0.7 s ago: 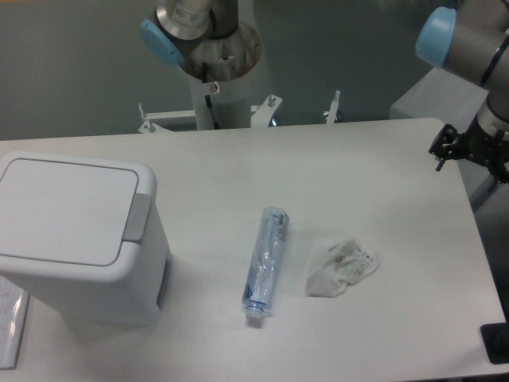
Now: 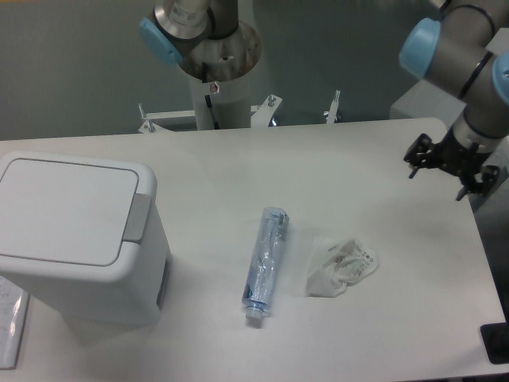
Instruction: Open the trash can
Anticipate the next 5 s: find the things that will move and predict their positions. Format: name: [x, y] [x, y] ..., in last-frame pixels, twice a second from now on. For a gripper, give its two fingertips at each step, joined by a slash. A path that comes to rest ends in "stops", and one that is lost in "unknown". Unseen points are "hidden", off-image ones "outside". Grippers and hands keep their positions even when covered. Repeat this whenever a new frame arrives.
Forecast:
gripper: [434, 208]/[393, 188] [414, 221]/[371, 205] [371, 245]/[324, 238] [313, 235]/[264, 240] [242, 240]/[188, 244] [201, 244]/[143, 246] [194, 236]/[136, 237] [193, 241]/[136, 240] [198, 245]/[142, 245] [197, 246]/[141, 246] [191, 240]/[135, 242]

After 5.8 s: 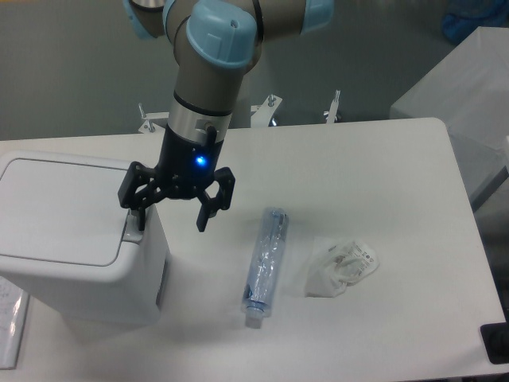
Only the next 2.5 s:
gripper: [187, 246]/[131, 248] [188, 245]/[132, 248] [190, 247]/[132, 248] [247, 246]/[193, 250] [334, 249]/[284, 254] [402, 244]/[353, 239]

